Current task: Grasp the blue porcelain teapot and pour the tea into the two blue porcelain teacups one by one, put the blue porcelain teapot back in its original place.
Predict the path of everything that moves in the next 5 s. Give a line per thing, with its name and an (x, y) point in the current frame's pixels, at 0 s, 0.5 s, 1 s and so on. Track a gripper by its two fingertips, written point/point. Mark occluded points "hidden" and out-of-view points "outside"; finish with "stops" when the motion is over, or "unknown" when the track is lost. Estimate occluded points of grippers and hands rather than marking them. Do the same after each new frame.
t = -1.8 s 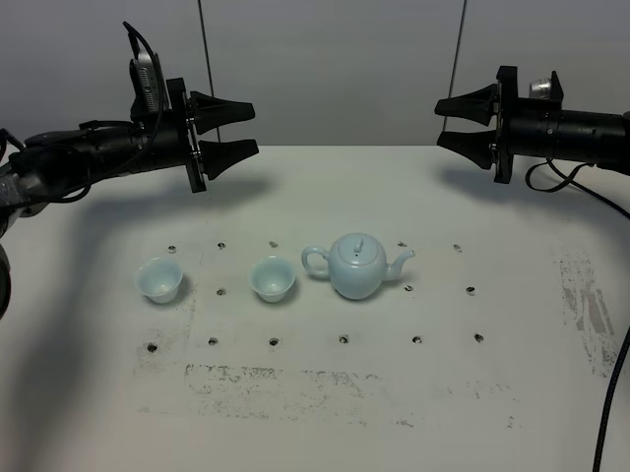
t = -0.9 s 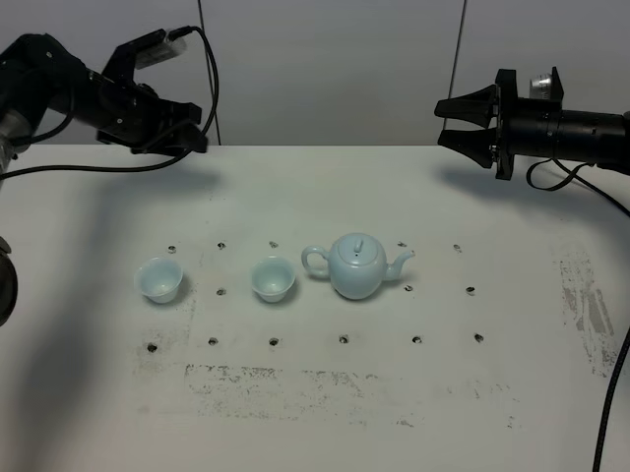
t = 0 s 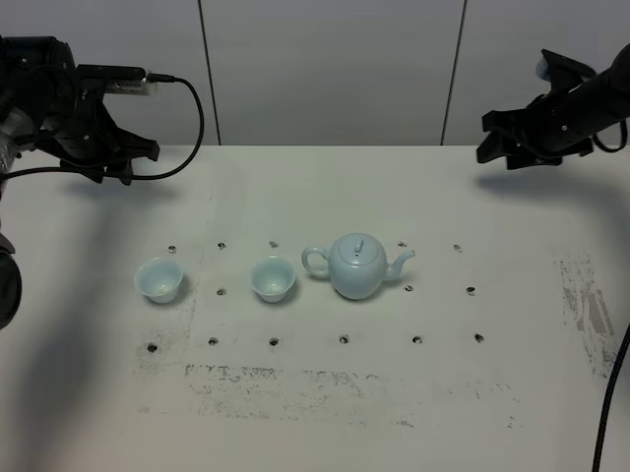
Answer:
left gripper: (99, 181)/(128, 184) (80, 149)/(102, 151) (33, 141)/(54, 145) outside outside outside outside outside outside outside outside
right gripper: (478, 158)/(508, 165) (511, 164)/(544, 169) (547, 127)/(580, 129) (572, 168)/(607, 166) (570, 190)/(597, 189) (568, 212)/(588, 212) (536, 213)/(552, 216) (497, 208)/(510, 215) (414, 197)/(426, 203) (351, 191)/(362, 197) (323, 231)/(335, 234)

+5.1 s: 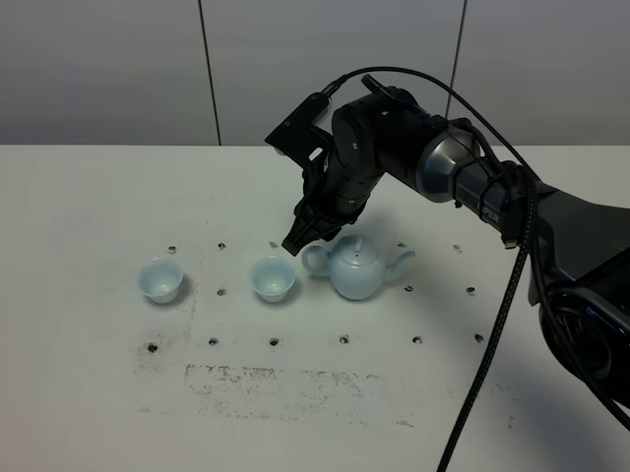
right gripper: (319, 238)/(331, 241) (315, 249)/(326, 251) (306, 257)/(318, 260) (304, 264)/(316, 268) (302, 270)/(315, 274) (302, 270)/(315, 274) (293, 251)/(311, 256) (295, 264)/(308, 269) (303, 275)/(312, 281) (318, 291)/(328, 296) (338, 309)/(349, 313)

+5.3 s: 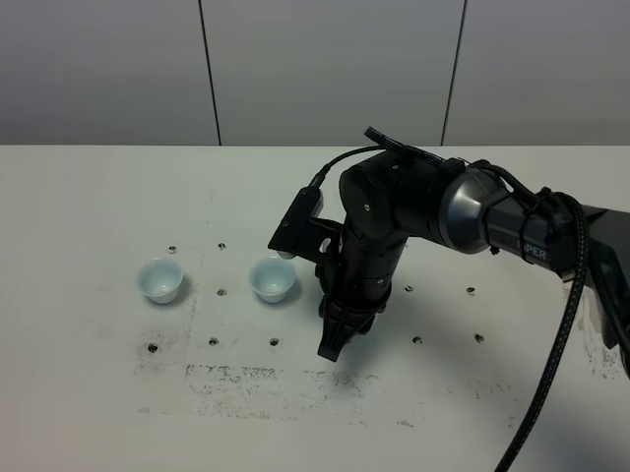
blue porcelain teapot: hidden (346, 276) (346, 276) (346, 276) (347, 275) (347, 268) (347, 261) (343, 244) (306, 192) (245, 180) (215, 197)
right gripper: (351, 316)/(362, 319) (372, 309)/(383, 312) (377, 292)/(392, 296) (374, 274)/(396, 281) (377, 275)/(400, 281) (378, 271)/(395, 277) (378, 268)/(391, 273) (375, 254)/(383, 258) (340, 201)/(347, 206) (280, 180)/(285, 188) (249, 189)/(252, 197)

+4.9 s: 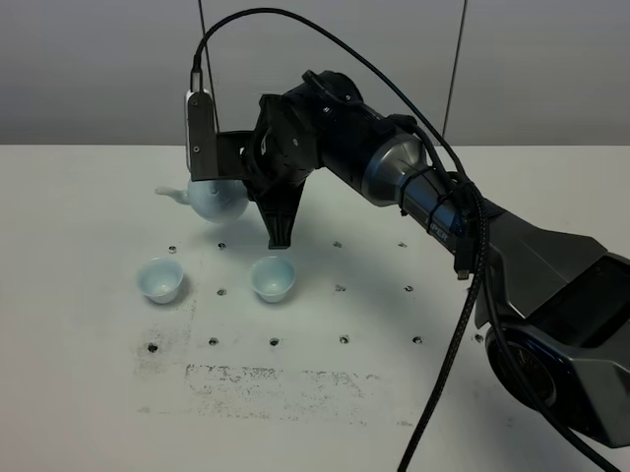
blue porcelain teapot: (217, 195) (209, 204) (205, 214) (209, 221) (212, 224) hidden hidden hidden hidden hidden hidden
right gripper: (251, 188)/(254, 196) (243, 193)/(246, 201) (237, 200)/(241, 207) (236, 205)/(241, 211) (228, 205)/(235, 210) (220, 205)/(227, 210) (218, 207)/(225, 211) (214, 209)/(220, 213) (210, 210)/(217, 214) stops

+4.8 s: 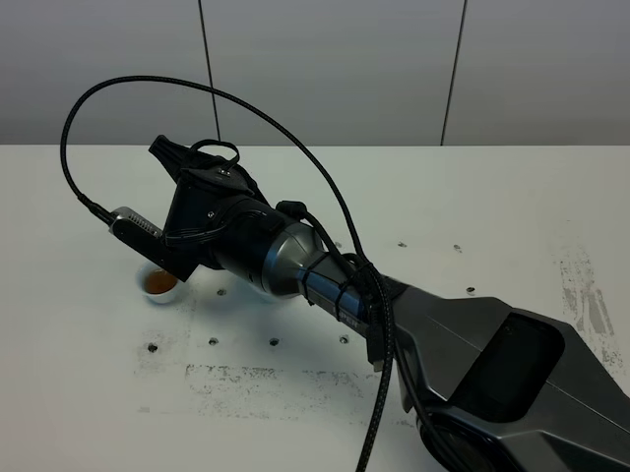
blue porcelain teapot: hidden hidden hidden (188, 222) (168, 246) (149, 271) (166, 306) (177, 330) (208, 307) (297, 234) (322, 231)
right gripper: (209, 210)/(216, 214) (209, 210)/(216, 214) (210, 198)/(217, 203) (214, 206)/(220, 212) (199, 246)/(206, 252) (185, 287)/(192, 293) (197, 324)/(205, 329) (205, 349)/(213, 355) (238, 325)/(246, 331) (331, 243)/(338, 249) (355, 223)/(361, 229)

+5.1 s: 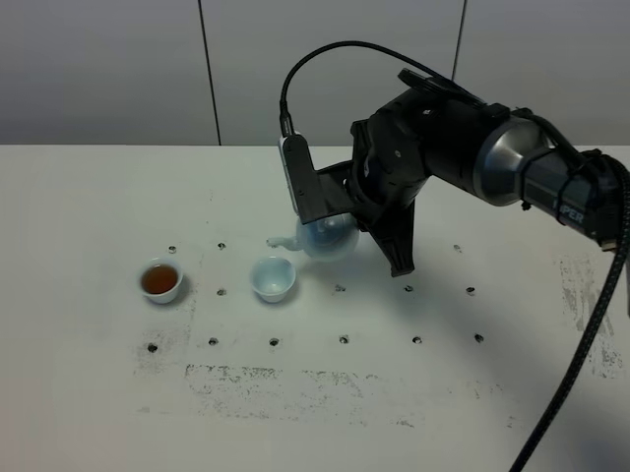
blue porcelain teapot: (326, 231) (324, 228) (318, 234) (315, 233) (313, 233) hidden hidden hidden hidden hidden hidden
right gripper: (359, 219)/(364, 226) (354, 212)/(359, 219) (343, 211)/(348, 217) (337, 208)/(343, 214) (330, 207)/(337, 212) (326, 208)/(333, 212) (323, 206)/(330, 210) (316, 208)/(323, 211) (308, 210)/(316, 213) (303, 213)/(311, 215) (301, 213)/(309, 215)

